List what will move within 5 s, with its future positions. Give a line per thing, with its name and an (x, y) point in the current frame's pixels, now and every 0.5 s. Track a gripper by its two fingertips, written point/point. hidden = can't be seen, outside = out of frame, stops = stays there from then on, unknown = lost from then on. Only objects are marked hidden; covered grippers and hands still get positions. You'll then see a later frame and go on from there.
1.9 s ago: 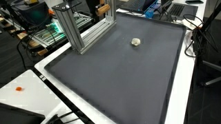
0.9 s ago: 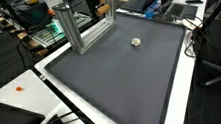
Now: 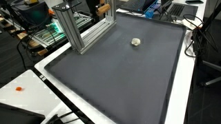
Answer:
wooden roller with handle: (103, 5) (107, 2) (113, 1) (119, 1) (125, 2) (130, 5) (138, 13) (138, 19) (138, 25) (137, 30) (137, 30)
gripper: outside outside outside outside outside outside outside (140, 3)/(149, 1) (138, 11)/(147, 9) (136, 15)/(145, 14) (135, 18)/(145, 16)

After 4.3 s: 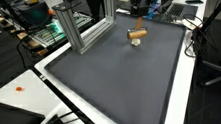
wooden roller with handle: (137, 29) (137, 30) (136, 31) (137, 33) (138, 34) (139, 36) (141, 40) (141, 40) (140, 39) (139, 37) (137, 35)
white dough: (136, 42) (136, 42) (136, 43) (137, 43) (137, 44) (138, 45) (139, 46) (139, 46) (139, 46) stops
gripper: (137, 14)/(146, 13) (135, 17)/(144, 16) (135, 18)/(144, 17) (134, 19)/(143, 18) (136, 21)/(145, 20) (137, 23)/(147, 22) (138, 26)/(148, 24) (138, 27)/(148, 25) (138, 25)/(147, 23) (137, 24)/(146, 22) (136, 22)/(145, 20)

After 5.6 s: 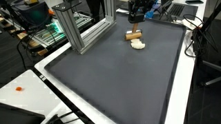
wooden roller with handle: (134, 32) (137, 30) (139, 29) (140, 30) (140, 31) (140, 32) (140, 33) (138, 35) (139, 35) (140, 34) (141, 34)
gripper: (133, 20)/(141, 19) (136, 19)/(143, 17) (141, 15)/(145, 12) (145, 16)/(144, 12) (145, 17)/(143, 13) (145, 18)/(142, 14) (146, 21)/(141, 17) (143, 23)/(138, 19) (145, 23)/(139, 19) (146, 22)/(140, 19) (147, 22)/(141, 19)

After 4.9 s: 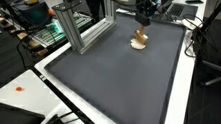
wooden roller with handle: (141, 34) (141, 35) (138, 35) (134, 37) (131, 38) (131, 38) (135, 37) (141, 35) stops
gripper: (147, 22)/(141, 19) (146, 23)/(141, 19) (144, 23)/(139, 19) (140, 25)/(135, 20) (137, 26)/(132, 22) (138, 26)/(133, 22) (141, 25)/(137, 20) (148, 23)/(143, 19) (148, 23)/(144, 19) (147, 23)/(146, 18) (146, 21)/(148, 16)

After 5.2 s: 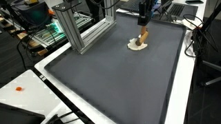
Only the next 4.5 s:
wooden roller with handle: (142, 35) (138, 38) (140, 39) (142, 41) (140, 39) (137, 37) (134, 35) (132, 35) (131, 34) (130, 33)
gripper: (144, 22)/(148, 17) (138, 26)/(145, 23) (138, 26)/(146, 23) (141, 28)/(149, 25) (139, 27)/(147, 24) (136, 26)/(144, 23) (134, 24)/(142, 22) (133, 24)/(140, 21) (131, 23)/(138, 20) (130, 23)/(136, 20)

